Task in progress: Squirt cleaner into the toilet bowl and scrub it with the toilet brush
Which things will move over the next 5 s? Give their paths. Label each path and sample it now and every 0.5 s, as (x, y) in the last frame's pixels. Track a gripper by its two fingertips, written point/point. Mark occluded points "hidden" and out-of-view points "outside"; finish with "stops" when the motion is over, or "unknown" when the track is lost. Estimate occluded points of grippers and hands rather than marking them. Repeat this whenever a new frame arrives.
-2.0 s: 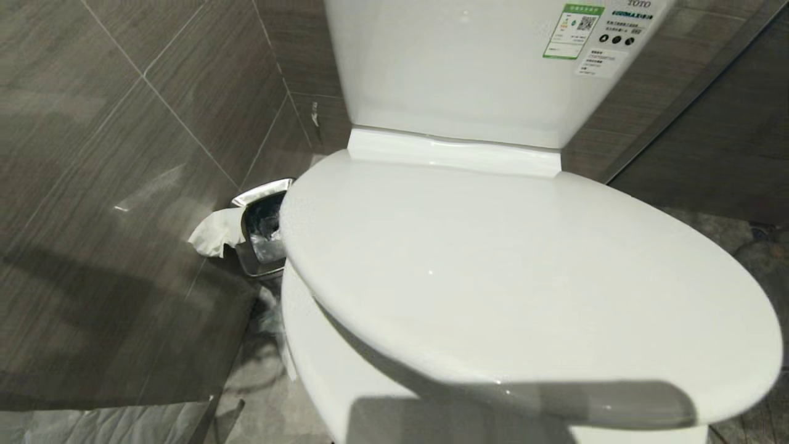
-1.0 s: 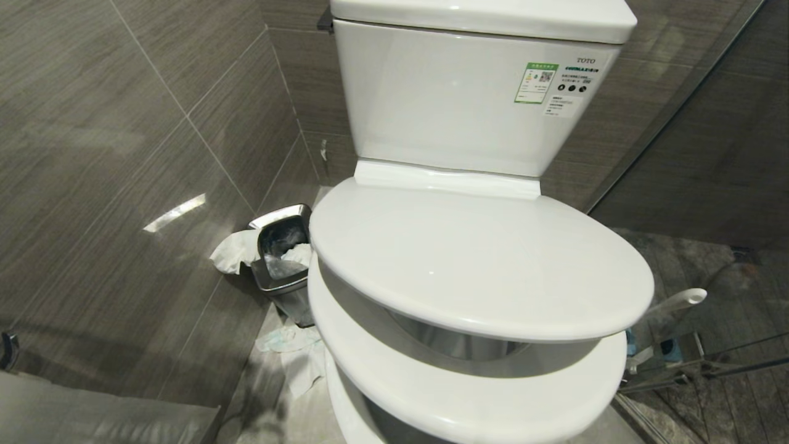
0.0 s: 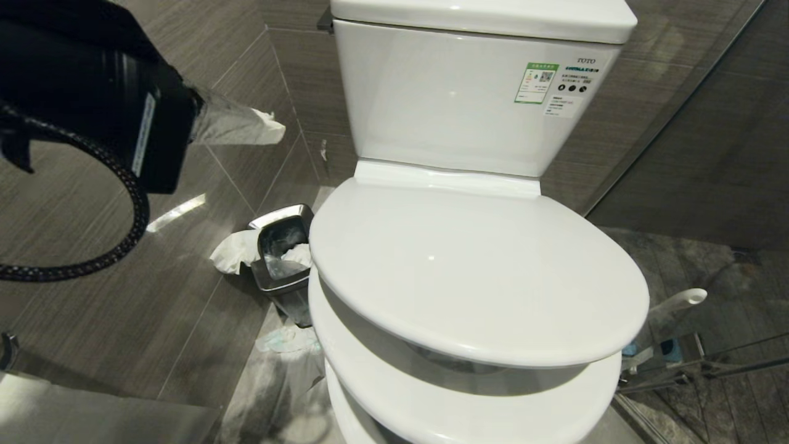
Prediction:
white toilet lid: (477, 273) (475, 282) (471, 296) (457, 321) (450, 326) (448, 324) (446, 323) (445, 322) stops
robot's left gripper: (274, 123)/(276, 124) (348, 198)/(350, 200) (420, 300)/(422, 303) (436, 399)/(437, 402) (472, 424)/(473, 427) outside outside outside (570, 228)/(573, 230) (346, 16)/(348, 16) outside

